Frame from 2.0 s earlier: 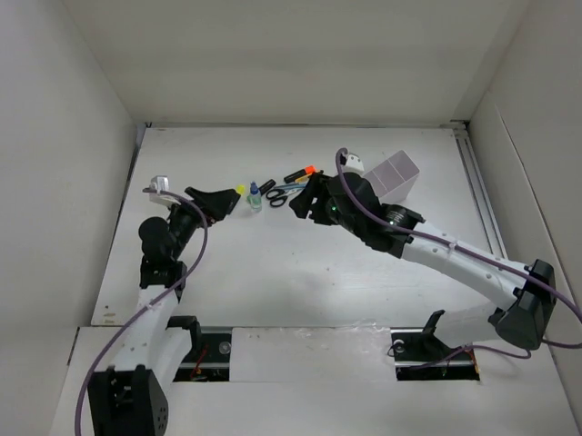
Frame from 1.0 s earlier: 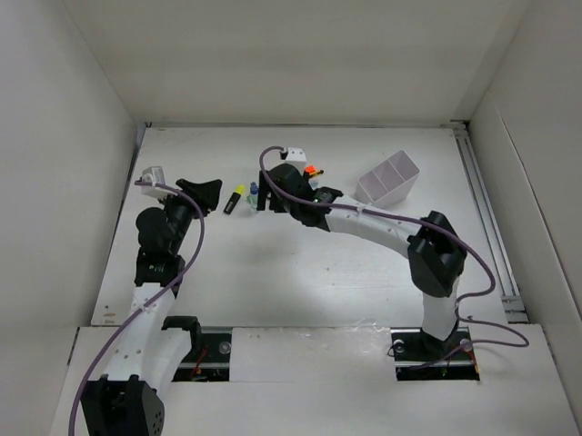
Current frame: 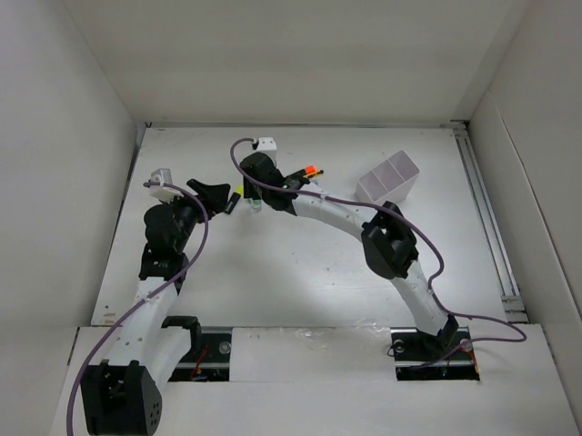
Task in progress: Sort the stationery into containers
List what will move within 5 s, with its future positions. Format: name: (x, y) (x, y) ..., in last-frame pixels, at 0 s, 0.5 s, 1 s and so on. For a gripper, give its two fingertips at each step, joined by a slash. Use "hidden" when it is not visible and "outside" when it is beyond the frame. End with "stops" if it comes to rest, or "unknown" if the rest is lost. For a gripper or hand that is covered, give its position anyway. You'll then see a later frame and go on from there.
clear bottle with blue cap: (256, 198) (257, 201) (361, 133) (406, 140) (407, 149) hidden hidden hidden (399, 167) stops
left gripper: (230, 185)/(228, 191) (232, 185)/(230, 191) (253, 191)/(251, 196) (258, 193)/(257, 197) (259, 193)/(257, 197) (259, 193)/(257, 197) (259, 193)/(257, 197) (257, 191)/(256, 195) (238, 180)/(240, 196) (222, 185)/(239, 196) (233, 187)/(250, 199)
right gripper: (247, 197)/(261, 198) (253, 199)/(262, 200) (357, 129)/(364, 137) (404, 133)/(409, 143) (405, 142)/(410, 152) (399, 153)/(406, 162) (392, 159)/(403, 167) (366, 147)/(380, 164) (270, 183)/(280, 189) (285, 182)/(291, 192) (309, 188)/(323, 201)

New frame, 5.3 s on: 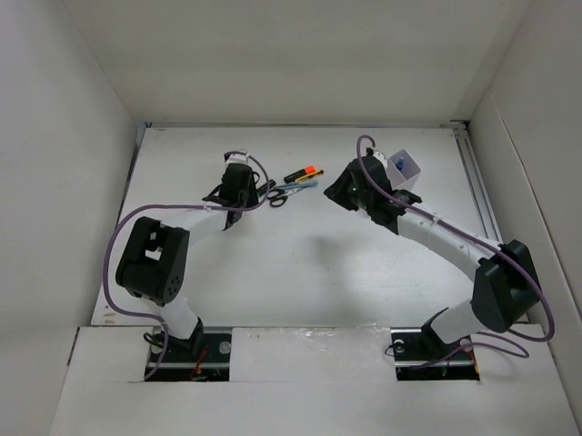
green-capped black highlighter: (261, 191) (261, 191) (261, 191) hidden (267, 172) (294, 194) (305, 205) (316, 198) hidden hidden hidden
left gripper: (240, 188)/(257, 202) (246, 187)/(263, 200) (252, 187)/(266, 199) (255, 187)/(263, 193) (262, 177)/(269, 181) (287, 204)/(293, 210) (298, 215)/(303, 220) (304, 218)/(308, 223) (308, 220)/(310, 225) (307, 219)/(310, 223) (303, 216)/(305, 221)
right gripper: (325, 192)/(344, 207) (324, 190)/(347, 208) (324, 189)/(350, 209) (322, 188)/(350, 208) (319, 186)/(338, 199) (309, 188)/(326, 200) (308, 191)/(319, 199) (320, 184)/(327, 190) (357, 172)/(363, 178) (396, 166)/(403, 171) (387, 171)/(394, 176)

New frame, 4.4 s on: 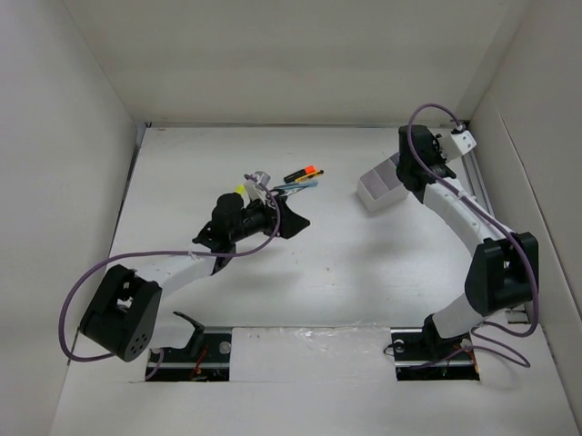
left gripper: (307, 219)/(310, 223) (304, 216)/(306, 221) (300, 214)/(302, 218) (292, 198)/(295, 204) (282, 176)/(288, 185) (286, 170)/(292, 185) (292, 169)/(294, 186) (298, 166)/(297, 183) (301, 163)/(299, 180) stops
right gripper: (397, 165)/(404, 171) (388, 170)/(395, 176) (378, 176)/(386, 181) (372, 178)/(380, 187) (370, 181)/(372, 193) (365, 186)/(370, 199) (362, 188)/(369, 202) (359, 188)/(368, 202) stops

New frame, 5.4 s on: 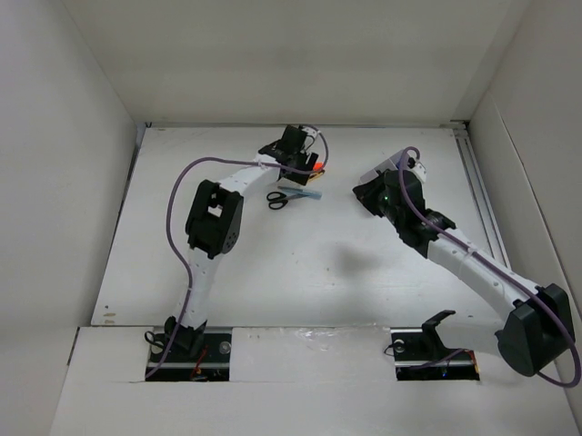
orange-capped black highlighter: (307, 170) (308, 168) (308, 167) hidden (307, 154) (312, 162) (320, 199) (324, 204) (335, 199) (372, 176) (389, 173)
left gripper: (303, 165)/(306, 183) (315, 152)/(311, 173) (315, 157)/(309, 177) (310, 161)/(304, 178) (304, 155)/(305, 165) (307, 166)/(314, 170) (314, 202)/(322, 207) (317, 206)/(325, 212) (318, 202)/(329, 212) (312, 189)/(327, 206) (304, 182)/(320, 201)
right gripper: (353, 189)/(363, 202) (353, 189)/(363, 202) (353, 189)/(363, 202) (353, 189)/(363, 202) (349, 187)/(363, 201) (339, 186)/(355, 201) (327, 187)/(340, 199) (329, 186)/(337, 194) (341, 182)/(348, 190) (381, 164)/(386, 174) (389, 171)/(396, 178)

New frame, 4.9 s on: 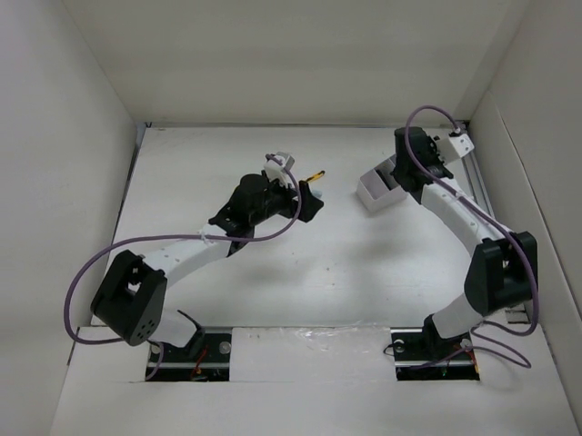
orange-capped black highlighter: (389, 173) hidden hidden hidden hidden hidden (397, 183) (395, 183) stops
yellow-capped black highlighter: hidden hidden hidden hidden (235, 199) (235, 199) (268, 188) (294, 198) (306, 208) (339, 188) (369, 166)
left gripper: (307, 184)/(324, 204) (292, 173)/(308, 190) (276, 168)/(287, 186) (237, 168)/(253, 187) (224, 191)/(252, 198) (230, 200)/(244, 204) (264, 192)/(272, 195) (288, 201)/(297, 205) (300, 210)/(308, 215) (304, 207)/(316, 218) (303, 200)/(319, 218)
right gripper: (392, 169)/(398, 176) (378, 176)/(387, 183) (361, 181)/(377, 189) (365, 181)/(372, 194) (347, 189)/(358, 205) (344, 187)/(357, 207) (327, 197)/(345, 211) (313, 194)/(333, 208) (309, 195)/(322, 205) (342, 177)/(348, 186) (376, 159)/(381, 170)

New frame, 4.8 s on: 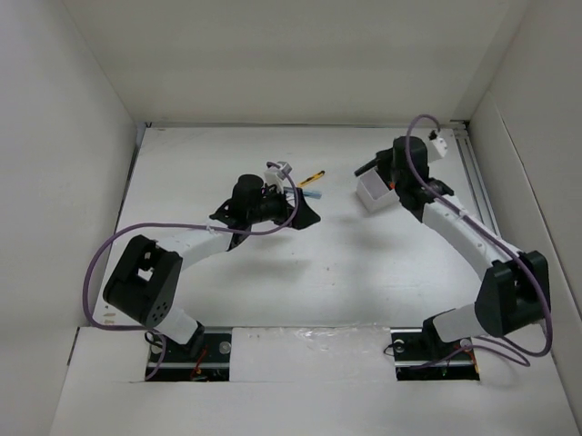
yellow-capped black highlighter: (369, 166) hidden hidden hidden hidden hidden (383, 174) stops
light blue utility knife: (299, 192) (299, 192) (299, 192) (299, 191) (299, 191) (299, 191) (299, 191) (296, 190) (290, 189) stops
left gripper: (305, 201)/(320, 219) (302, 200)/(318, 217) (299, 199)/(316, 215) (292, 196)/(307, 212) (283, 193)/(297, 208) (275, 190)/(287, 203) (267, 187)/(277, 199) (264, 187)/(274, 198) (265, 188)/(274, 198) (262, 191)/(269, 198) (259, 193)/(263, 198)
right gripper: (376, 156)/(380, 168) (376, 163)/(382, 173) (376, 170)/(384, 178) (359, 174)/(369, 180) (342, 178)/(353, 182) (325, 181)/(337, 184) (307, 185)/(320, 186) (299, 195)/(312, 195) (295, 209)/(308, 209) (284, 206)/(296, 207) (273, 197)/(284, 199)

